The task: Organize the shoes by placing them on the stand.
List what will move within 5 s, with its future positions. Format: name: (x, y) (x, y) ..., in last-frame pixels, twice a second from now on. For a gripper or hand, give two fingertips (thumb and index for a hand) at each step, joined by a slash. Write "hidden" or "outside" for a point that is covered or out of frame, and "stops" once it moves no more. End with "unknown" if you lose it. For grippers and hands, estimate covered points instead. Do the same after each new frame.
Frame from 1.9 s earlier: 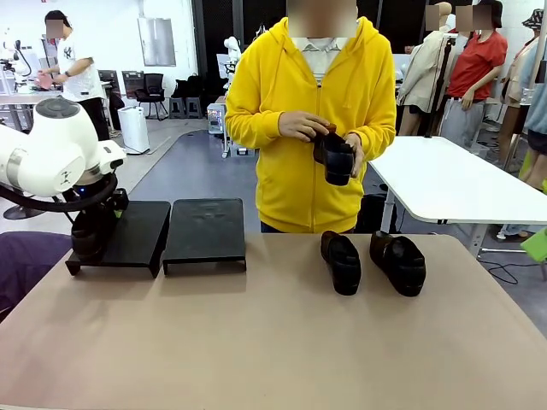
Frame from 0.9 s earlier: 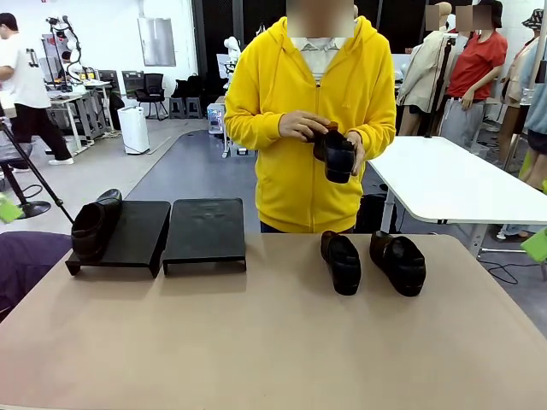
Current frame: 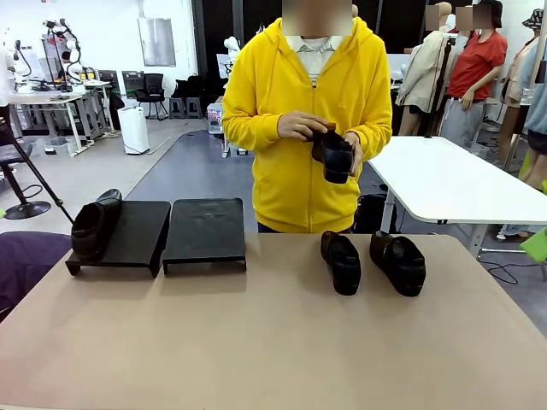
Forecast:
black leather shoe: (332, 155) (330, 153) (327, 149) (325, 146) (329, 148) (350, 159) (417, 212) (450, 254) (451, 262) stops
brown wooden shoe brush: (319, 127) (300, 116) (296, 115) (296, 117) (299, 119) (303, 121) (310, 126) (312, 131) (312, 131) (307, 129) (301, 127)
hand on the left: (315, 120)/(328, 122) (293, 110)/(309, 114) (294, 111)/(307, 117) (294, 113)/(306, 119) (296, 115)/(309, 121) (300, 119)/(315, 124) (306, 123)/(320, 130) (309, 128)/(323, 136) (309, 128)/(323, 136) (304, 127)/(318, 133) (297, 125)/(311, 130)
hand on the right: (344, 139)/(353, 174) (341, 136)/(350, 171) (337, 132)/(346, 167) (335, 129)/(343, 165) (339, 130)/(348, 167) (359, 139)/(370, 176) (426, 193)/(445, 218) (465, 241)/(481, 253) (469, 252)/(481, 261) outside outside
robot's right gripper: outside/(529, 254) outside/(529, 254) (504, 244)/(470, 238) (410, 213)/(373, 212) (495, 221)/(454, 216) (487, 227)/(445, 221) (517, 224)/(475, 213) outside outside (419, 241)/(378, 238) (377, 255)/(344, 259)

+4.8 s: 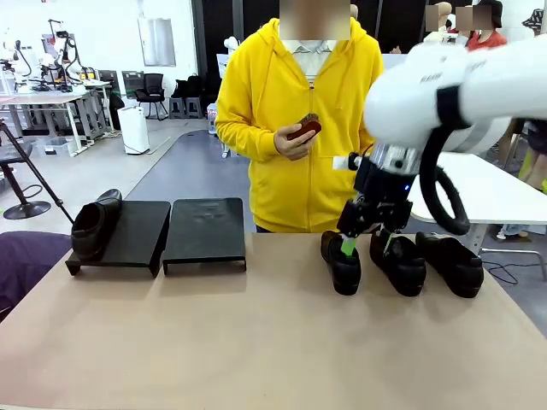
black leather shoe: (341, 262) (341, 262) (341, 262) (341, 262) (341, 262) (341, 262) (343, 261) (354, 263) (365, 299) (376, 336) (321, 329)
brown wooden shoe brush: (304, 128) (295, 126) (287, 131) hidden hidden hidden hidden hidden hidden hidden hidden
hand on the left: (301, 126)/(315, 132) (292, 123)/(305, 128) (284, 128)/(297, 134) outside outside outside (254, 244)/(249, 255) (255, 244)/(250, 255) (255, 244)/(250, 255) (255, 244)/(250, 255) outside
robot's right gripper: (383, 247)/(349, 251) (378, 252)/(345, 256) (362, 249)/(332, 248) (347, 250)/(317, 245) (340, 260)/(310, 256) (332, 260)/(316, 259) (331, 255)/(329, 255) (344, 252)/(342, 252) (347, 306)/(344, 305) (355, 322)/(352, 322) (282, 323)/(279, 323)

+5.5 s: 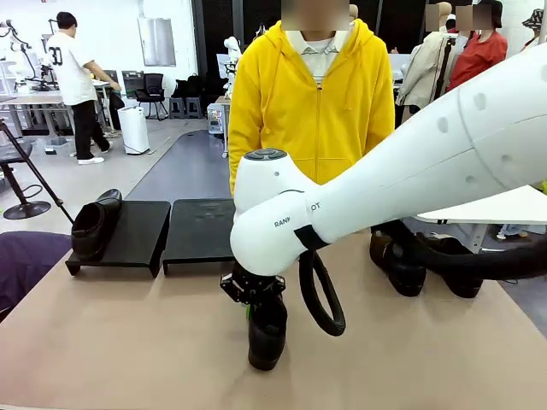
robot's left gripper: outside outside outside outside outside outside outside (37, 210)/(2, 225) (236, 283)/(196, 298) (267, 305)/(226, 318) (267, 301)/(226, 313)
robot's right gripper: (251, 316)/(249, 315) (246, 318)/(241, 318) (254, 311)/(227, 310) (307, 279)/(259, 276) (466, 270)/(432, 265) (493, 282)/(461, 274) stops

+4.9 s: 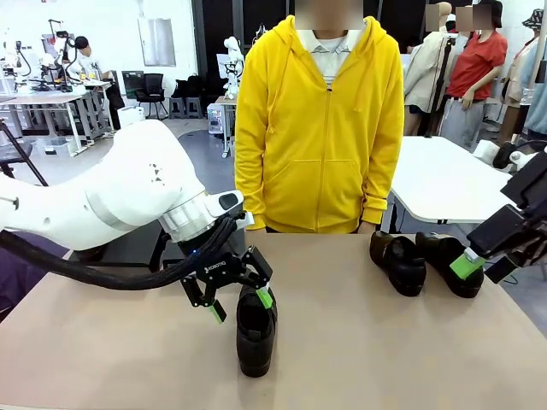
black leather shoe: (256, 326) (256, 326) (256, 326) (256, 326) (256, 326) (255, 324) (235, 307) (142, 259) (91, 228) (103, 220) (125, 211)
robot's left gripper: (269, 304)/(228, 317) (259, 305)/(219, 312) (253, 316)/(213, 324) (250, 316)/(221, 322) (242, 321)/(234, 322) (244, 321)/(242, 322) (212, 298)/(210, 298) (68, 229)/(65, 229) (74, 234)/(71, 235) (83, 212)/(81, 213) (107, 205)/(105, 205)

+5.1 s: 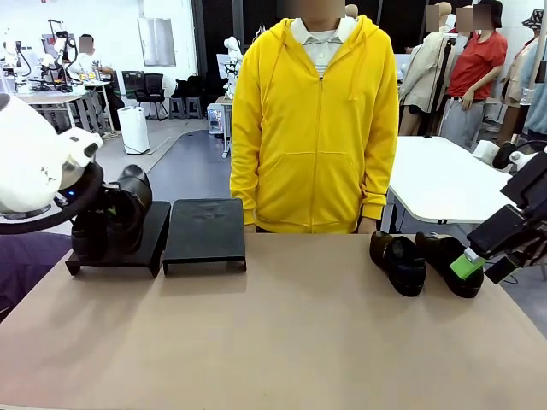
black leather shoe: (129, 209) (134, 216) (134, 222) stops
robot's left gripper: (112, 211)/(111, 212) (117, 217)/(115, 217) (119, 221)/(117, 221) (126, 209)/(108, 212) (141, 193)/(109, 197) (116, 217)/(86, 220) (76, 260)/(43, 260) (83, 252)/(52, 252) stops
robot's right gripper: (490, 280)/(458, 273) (490, 280)/(458, 273) (490, 280)/(458, 273) (490, 280)/(458, 273) (490, 280)/(458, 273) (490, 280)/(458, 273) (490, 280)/(458, 273) (490, 280)/(458, 273) (489, 280)/(456, 274) (452, 252)/(415, 254) (455, 246)/(419, 246)

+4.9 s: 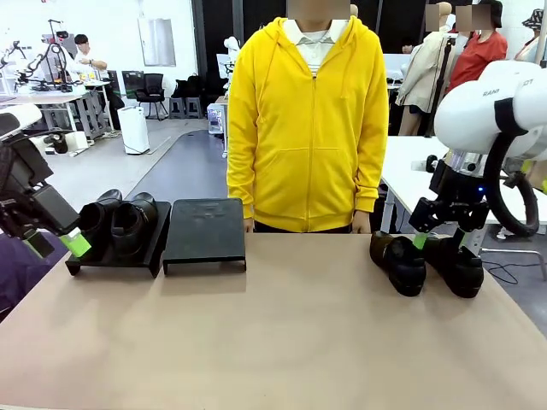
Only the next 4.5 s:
black leather shoe: (398, 262) (398, 262) (398, 262) (398, 262) (398, 262) (398, 261) (398, 261) (407, 245) (462, 312) (459, 316)
robot's right gripper: (455, 245)/(419, 245) (454, 240)/(419, 238) (437, 245)/(406, 242) (430, 257)/(399, 254) (425, 257)/(397, 254) (420, 258)/(406, 257) (415, 257)/(413, 257) (424, 240)/(422, 240) (481, 301)/(479, 301) (478, 306)/(476, 306)

